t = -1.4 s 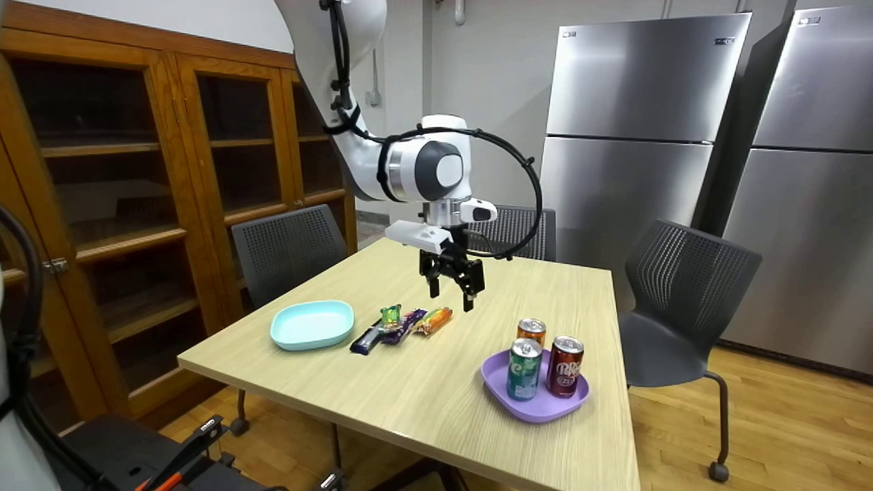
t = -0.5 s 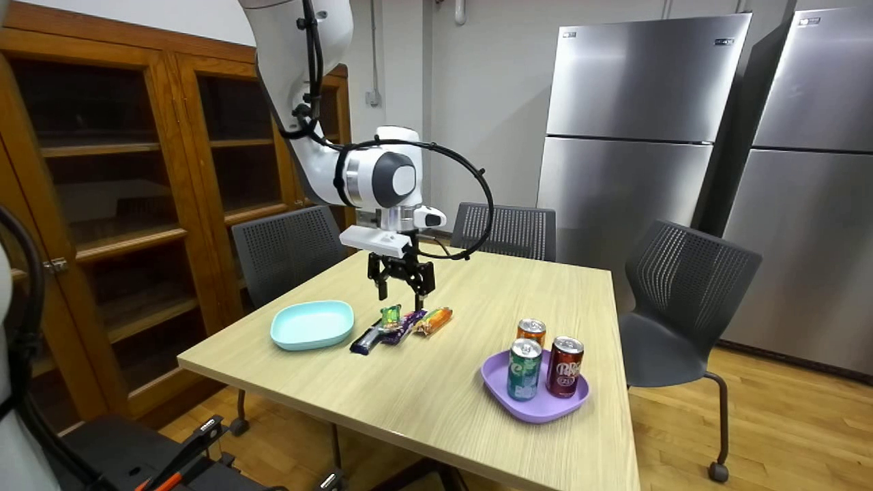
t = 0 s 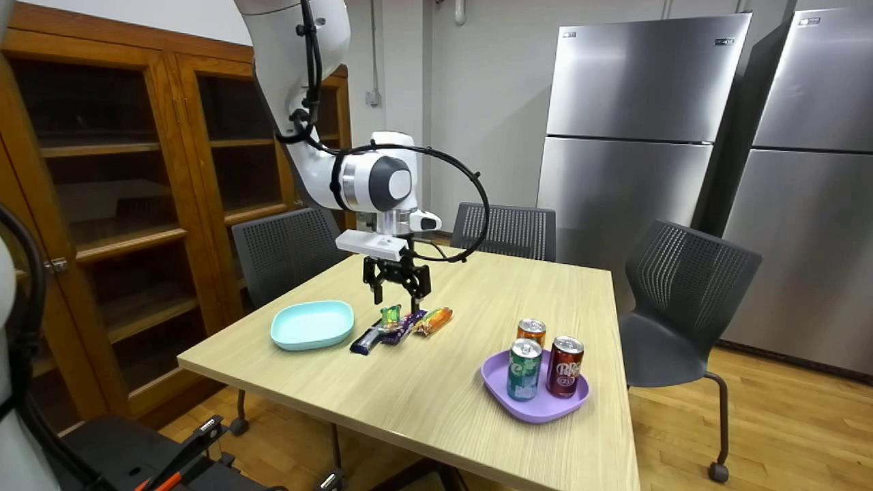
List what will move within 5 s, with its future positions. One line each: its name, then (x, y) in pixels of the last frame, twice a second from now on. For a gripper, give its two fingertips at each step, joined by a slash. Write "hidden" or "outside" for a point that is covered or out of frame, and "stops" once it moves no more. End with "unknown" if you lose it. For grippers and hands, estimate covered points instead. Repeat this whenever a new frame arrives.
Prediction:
green snack bar: (390, 318) (390, 318) (390, 318) (390, 318) (390, 318) (389, 318) (387, 316) (380, 305) (357, 299) (326, 301) (303, 309)
gripper: (415, 312)/(380, 304) (410, 316)/(376, 308) (408, 316)/(372, 313) (407, 314)/(372, 313) (409, 314)/(375, 314) (405, 316)/(383, 317) (403, 313)/(388, 314) (397, 300)/(382, 302) (373, 293)/(359, 295) (339, 295)/(324, 297) (315, 302)/(300, 305)

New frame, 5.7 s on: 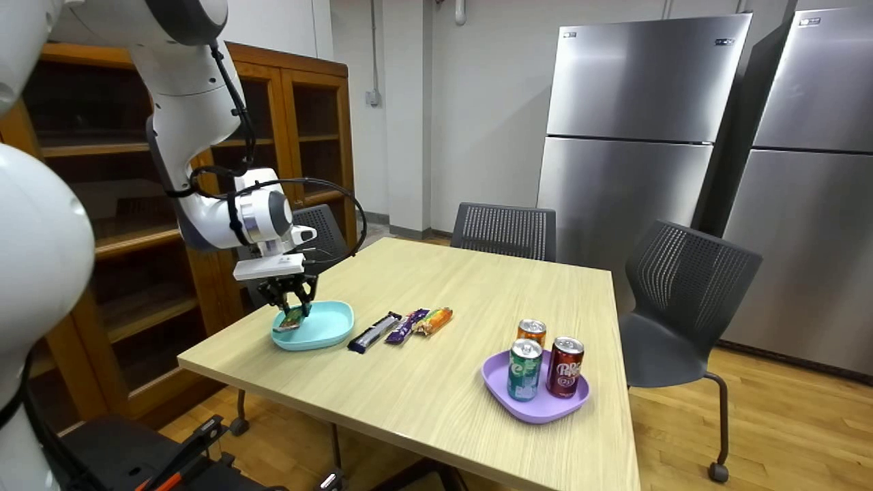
gripper: (307, 314)/(291, 316) (310, 314)/(287, 318) (329, 295)/(294, 301) (372, 287)/(338, 291) (406, 292)/(373, 293) (422, 299)/(390, 298) (419, 302)/(387, 300) (407, 310)/(375, 308) (397, 322)/(367, 318) (391, 328)/(362, 322) (388, 331)/(361, 323)

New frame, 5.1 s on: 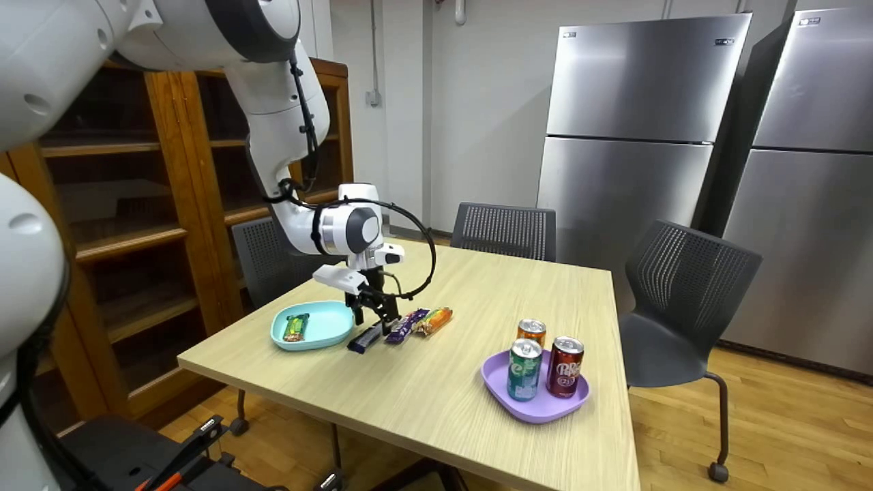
black and silver snack bar: (374, 331) (374, 331) (374, 331) (376, 320) (371, 299) (345, 299) (326, 303) (319, 310) (320, 315) (320, 319) (321, 322)
gripper: (387, 333)/(360, 325) (384, 337)/(363, 329) (378, 337)/(371, 334) (380, 325)/(372, 322) (376, 303)/(367, 302) (352, 301)/(343, 301) (328, 303)/(318, 304) (325, 312)/(315, 314) (321, 319)/(311, 322) (321, 321)/(310, 323) (329, 315)/(300, 322)

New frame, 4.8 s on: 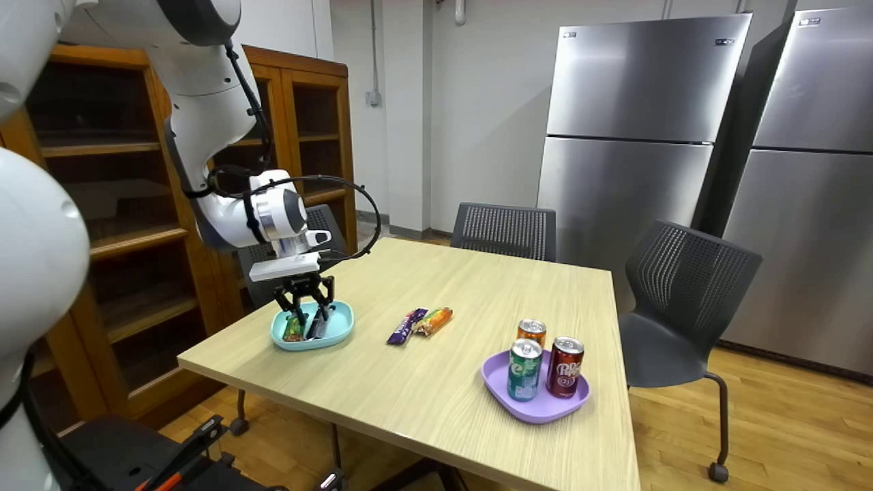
purple snack bar: (406, 326) (406, 326) (406, 326) (406, 326) (406, 326) (406, 326) (406, 326) (406, 326) (402, 325) (396, 320) (390, 308)
gripper: (326, 318)/(305, 323) (338, 308)/(302, 316) (359, 300)/(325, 306) (378, 300)/(346, 302) (393, 305)/(362, 302) (404, 311)/(376, 306) (414, 314)/(387, 308) (417, 321)/(390, 314) (414, 324)/(395, 319) (407, 321)/(402, 319) (400, 309)/(396, 308)

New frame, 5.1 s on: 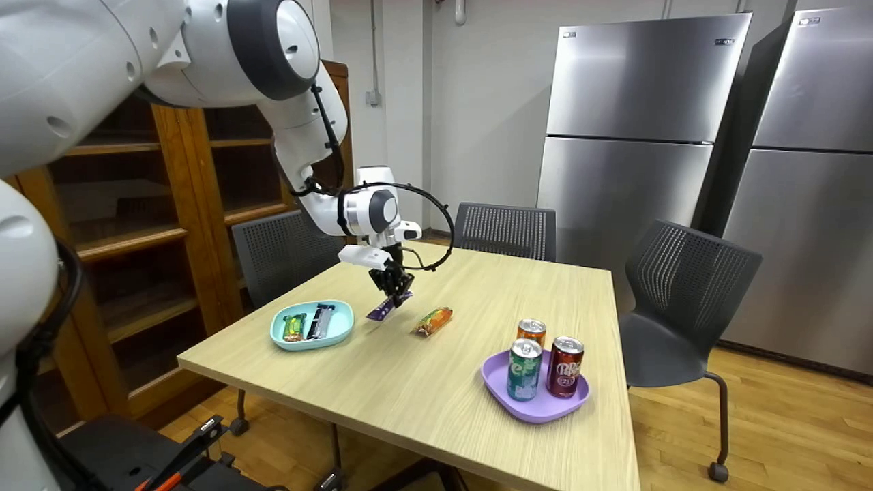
purple snack bar: (389, 306) (370, 296) (346, 300) (337, 306) (334, 313) stops
gripper: (399, 306)/(394, 305) (379, 295)/(374, 295) (355, 298)/(349, 299) (347, 305)/(342, 306) (345, 314)/(339, 316) (342, 318)/(336, 320) (345, 316)/(329, 321) (362, 299)/(329, 308) (385, 291)/(353, 298) (404, 298)/(373, 300) (420, 307)/(391, 303)

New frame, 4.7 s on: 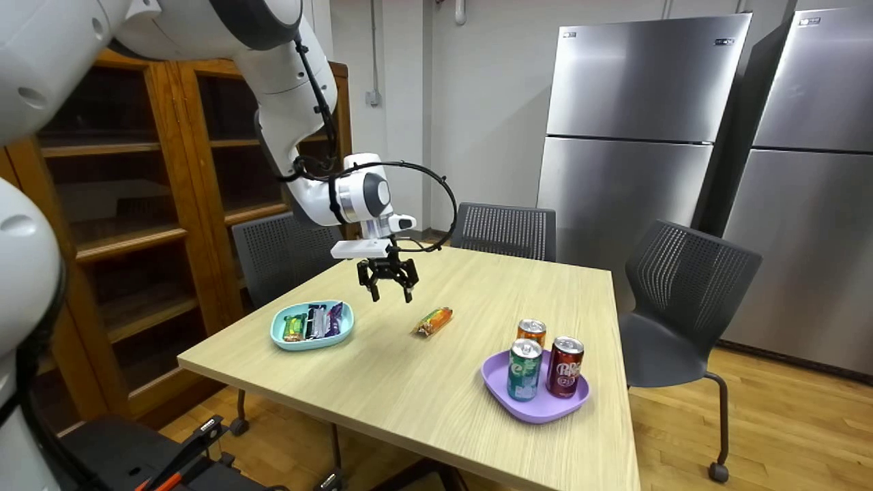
orange snack bar: (432, 322) (432, 322) (432, 322) (432, 322) (426, 320) (409, 312) (386, 301) (364, 290) (337, 293) (317, 305) (313, 309)
gripper: (409, 301)/(378, 301) (427, 310)/(398, 305) (439, 314)/(412, 306) (443, 318)/(417, 309) (441, 320)/(424, 314) (436, 311)/(424, 307) (421, 287)/(409, 284) (386, 282)/(373, 280) (351, 290)/(337, 290) (330, 301)/(315, 302) (327, 307)/(311, 309)

